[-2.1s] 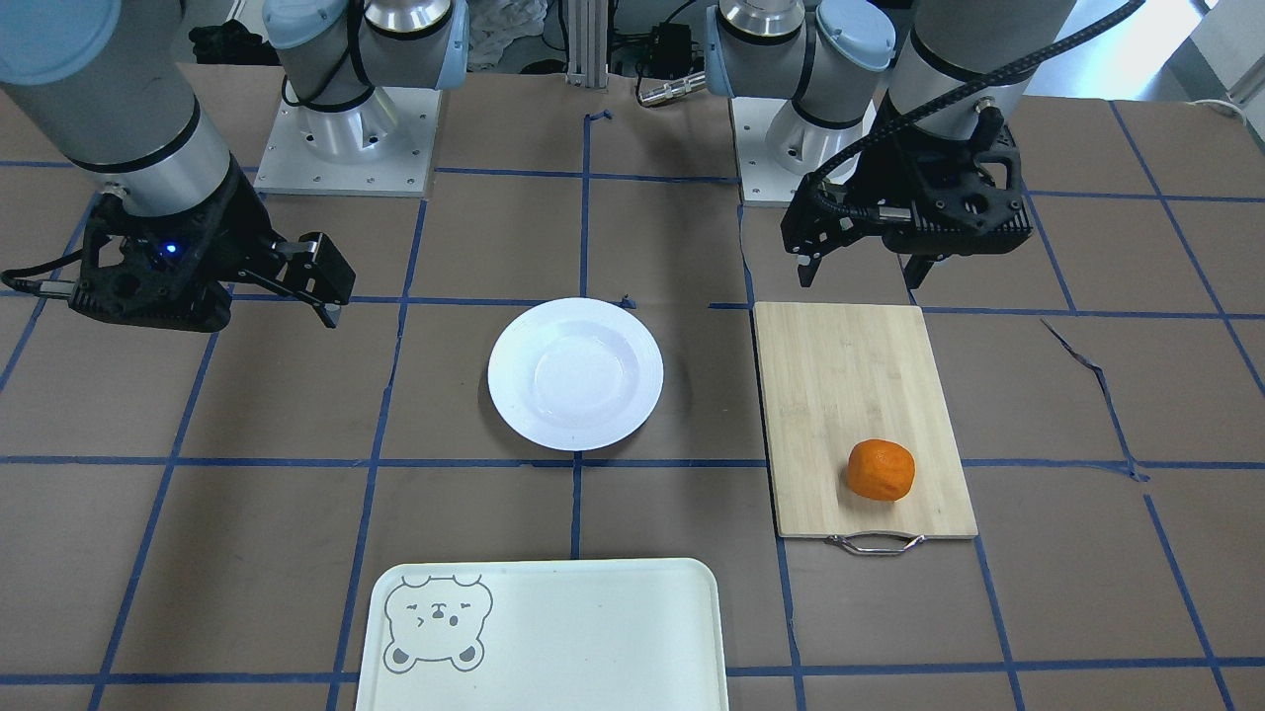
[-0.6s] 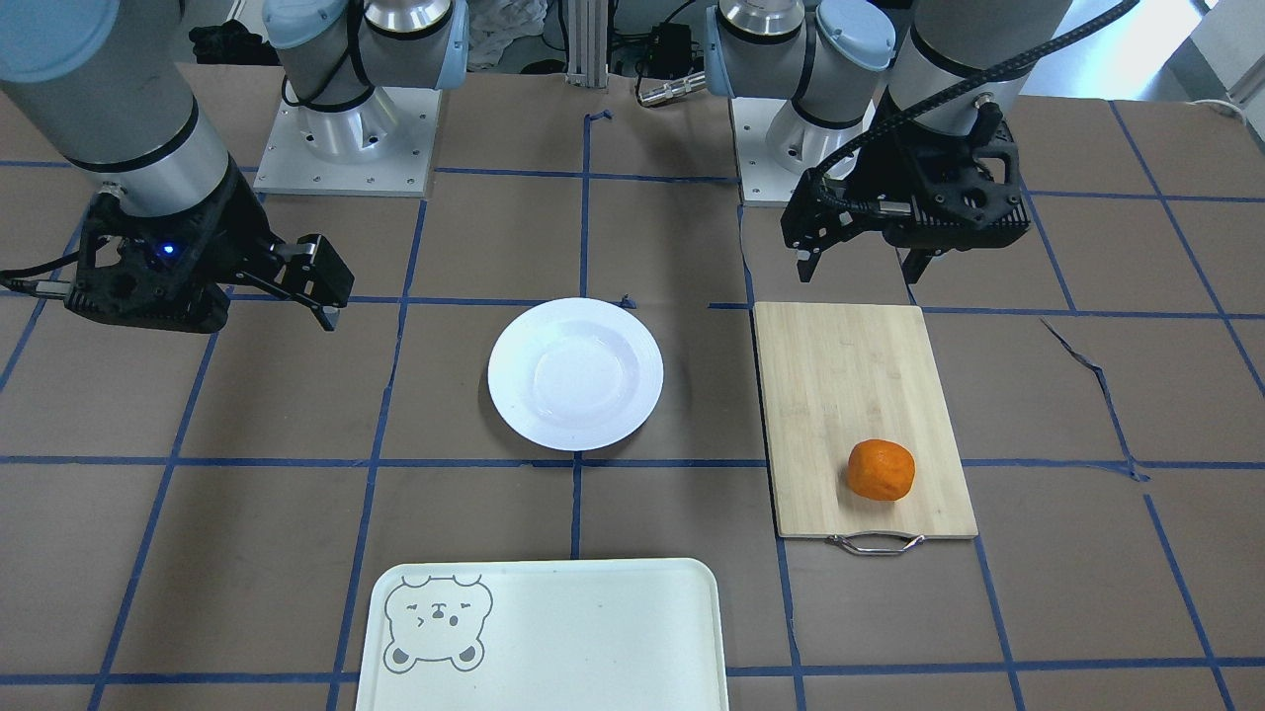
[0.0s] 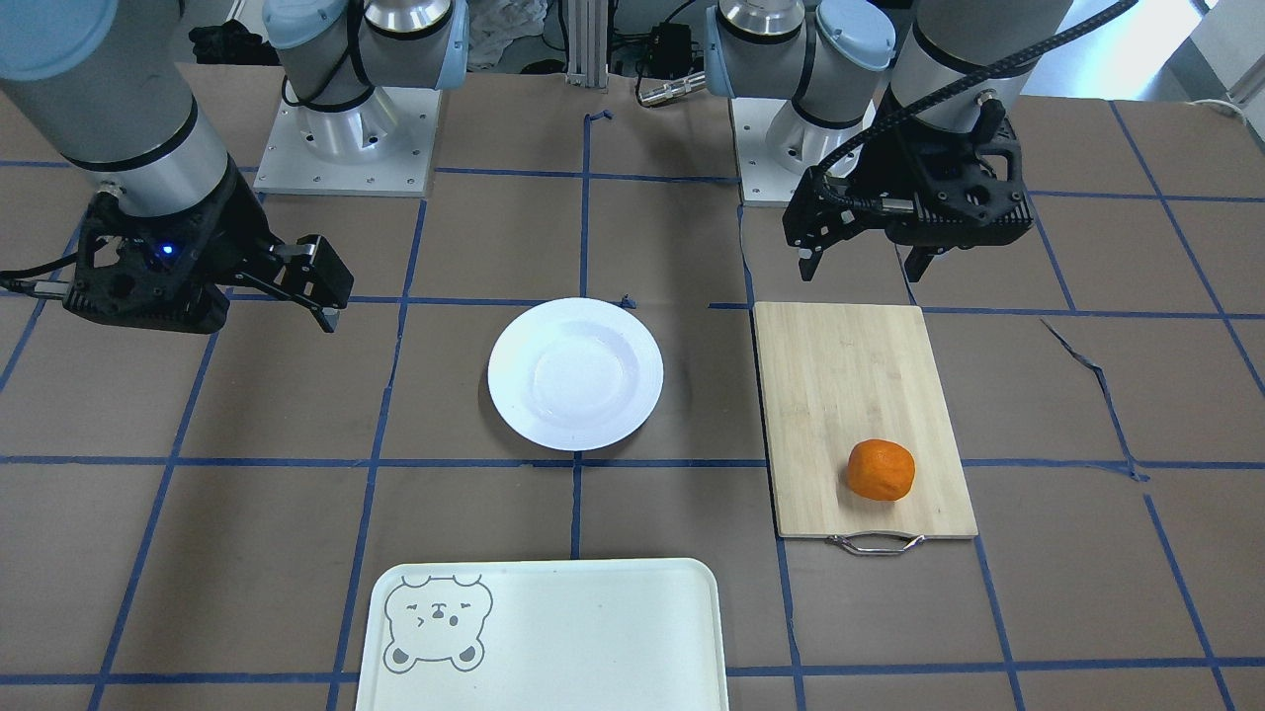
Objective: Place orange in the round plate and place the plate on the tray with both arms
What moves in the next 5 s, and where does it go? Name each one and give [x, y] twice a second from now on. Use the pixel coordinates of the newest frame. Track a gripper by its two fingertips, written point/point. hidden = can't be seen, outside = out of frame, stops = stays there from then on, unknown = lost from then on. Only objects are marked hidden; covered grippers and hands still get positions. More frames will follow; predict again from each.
orange: [880, 470] [880, 470] [880, 470] [880, 470] [880, 470] [880, 470] [879, 469] [878, 468] [787, 433] [677, 391] [605, 364]
robot's left gripper: [907, 268]/[810, 270] [906, 268]/[809, 270] [922, 280]/[827, 284] [935, 372]/[850, 371] [922, 438]/[846, 434] [921, 448]/[850, 444] [922, 451]/[860, 448] [920, 453]/[862, 451] [796, 409]/[739, 401] [645, 347]/[593, 336] [623, 347]/[568, 341]
robot's right gripper: [331, 325]/[230, 316] [330, 327]/[229, 318] [334, 334]/[233, 326] [337, 334]/[237, 326] [339, 336]/[240, 328] [340, 339]/[241, 331] [339, 345]/[241, 337] stops

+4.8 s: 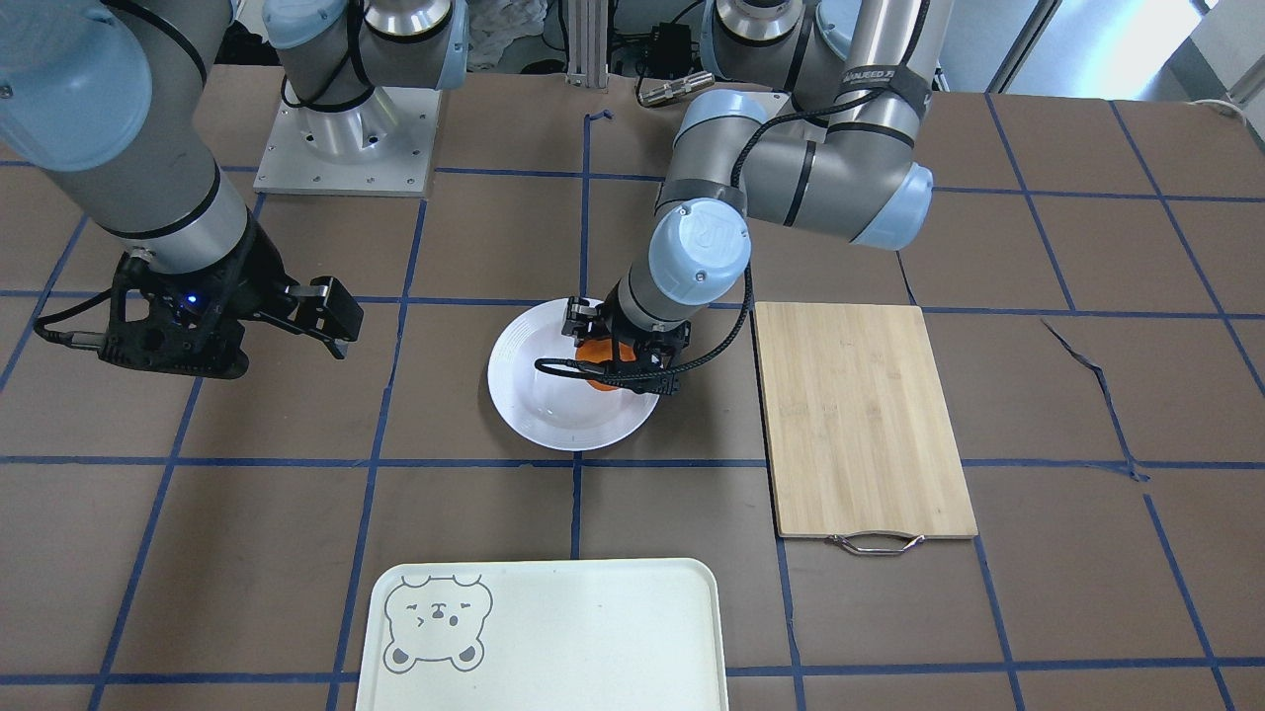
robot's left gripper: [622, 346]/[572, 339] [640, 357]/[571, 350] [766, 355]/[682, 354] [872, 284]/[774, 279] [870, 247]/[769, 240] stops
robot's right gripper: [340, 351]/[245, 342] [341, 352]/[246, 343] [341, 354]/[247, 344] [321, 366]/[226, 354] [302, 396]/[201, 387] [308, 396]/[203, 399] [385, 397]/[302, 399] [464, 412]/[397, 421] [509, 413]/[450, 424] [540, 394]/[486, 407] [544, 386]/[496, 397]

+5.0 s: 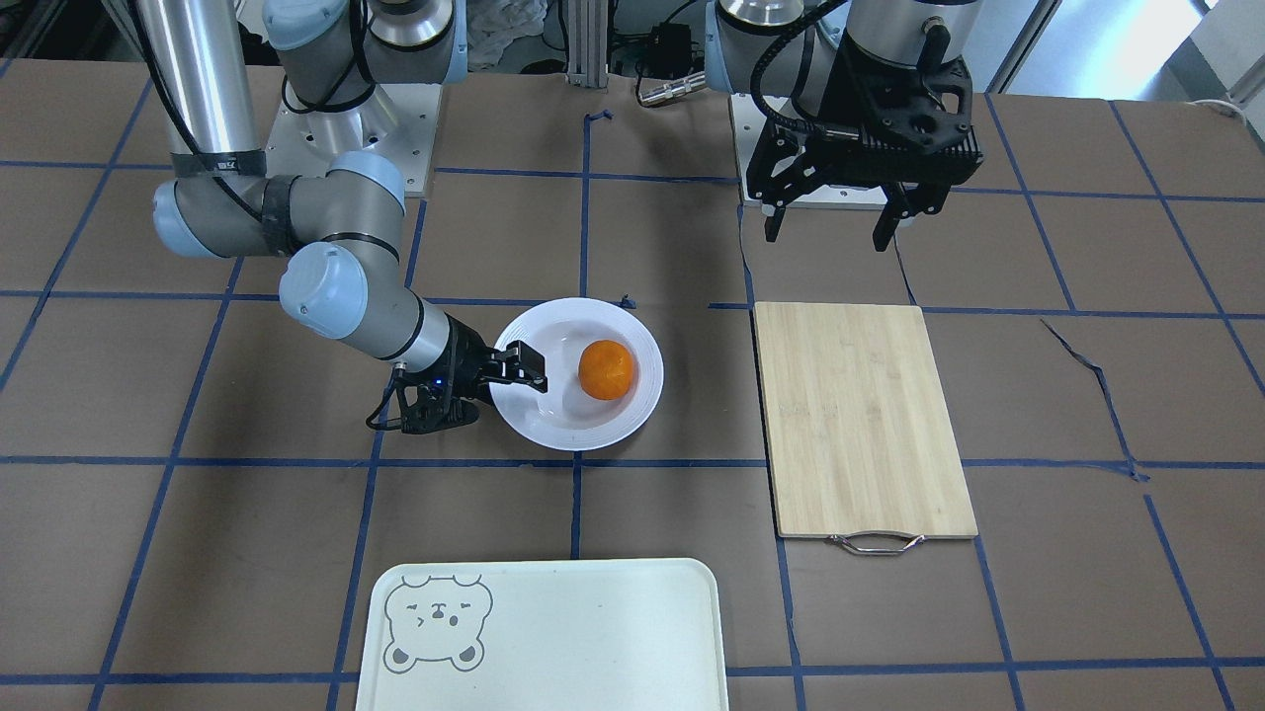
orange: [607, 369] [606, 389] [604, 410] [598, 455] [592, 501] [584, 601] [582, 675] stops
white round plate: [575, 373] [574, 388] [573, 404] [564, 451] [555, 498] [547, 590] [547, 655] stops
robot's right gripper: [544, 386]/[496, 397] [529, 393]/[518, 396] [521, 413]/[516, 414] [510, 435]/[505, 436] [493, 518]/[489, 519] [481, 641]/[477, 642] [487, 671]/[482, 671] [494, 676]/[458, 678] [439, 647]/[363, 646] [361, 469]/[269, 461] [326, 345]/[227, 332]

